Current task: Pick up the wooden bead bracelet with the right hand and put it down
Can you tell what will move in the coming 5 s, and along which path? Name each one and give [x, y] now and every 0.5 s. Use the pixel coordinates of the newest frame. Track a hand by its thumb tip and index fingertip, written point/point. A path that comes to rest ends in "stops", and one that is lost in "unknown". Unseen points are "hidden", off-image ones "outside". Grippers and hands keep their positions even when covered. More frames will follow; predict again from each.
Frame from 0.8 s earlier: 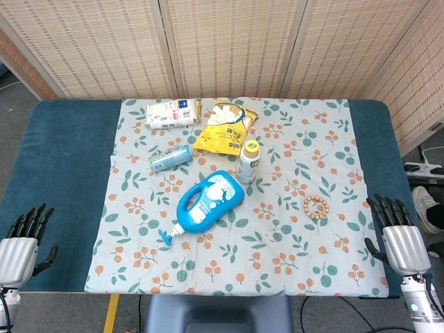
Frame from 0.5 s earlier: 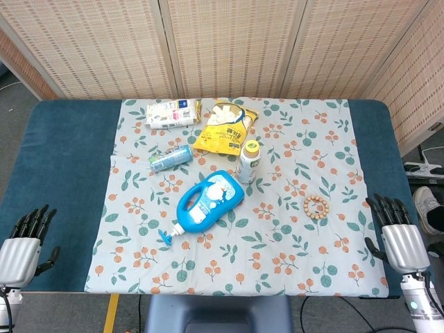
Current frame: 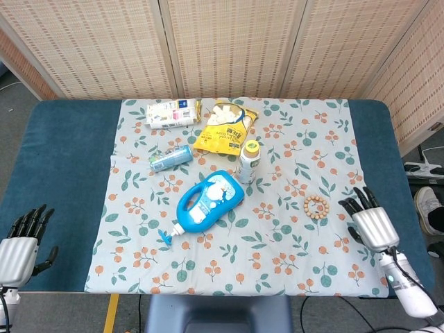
wooden bead bracelet: [316, 207] [316, 207] [316, 207] [318, 211] [313, 214] [298, 213] [299, 205] [290, 210] [281, 221] [277, 224] [275, 225]
left robot hand: [55, 248]/[53, 210] [54, 248]/[51, 210] [53, 247]/[49, 209] [51, 246]/[49, 208] [51, 246]/[49, 208] [52, 246]/[49, 209] [53, 246]/[50, 209] [52, 246]/[50, 208] [51, 246]/[49, 208] [50, 246]/[47, 208] [47, 246]/[44, 208]
right robot hand: [350, 228]/[340, 202] [332, 229]/[321, 208] [324, 223]/[314, 206] [318, 221]/[314, 210] [316, 222]/[312, 208] [301, 212]/[300, 203] [309, 202]/[297, 195] [300, 205]/[282, 202] [285, 212]/[277, 227] [280, 214]/[275, 233] [277, 215]/[273, 234]

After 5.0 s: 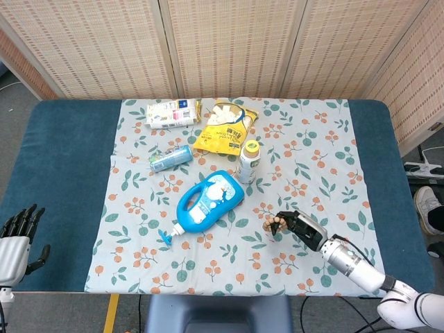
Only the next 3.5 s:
wooden bead bracelet: [275, 225] [275, 224] [276, 223] [277, 220] [276, 217] [286, 208] [309, 203] [317, 205]
right robot hand: [277, 215]/[273, 234] [277, 214]/[274, 234] [279, 213]/[277, 233] [282, 210]/[279, 230] [282, 207]/[280, 229] [296, 208]/[289, 220] [318, 211]/[311, 209] [322, 219]/[318, 196]

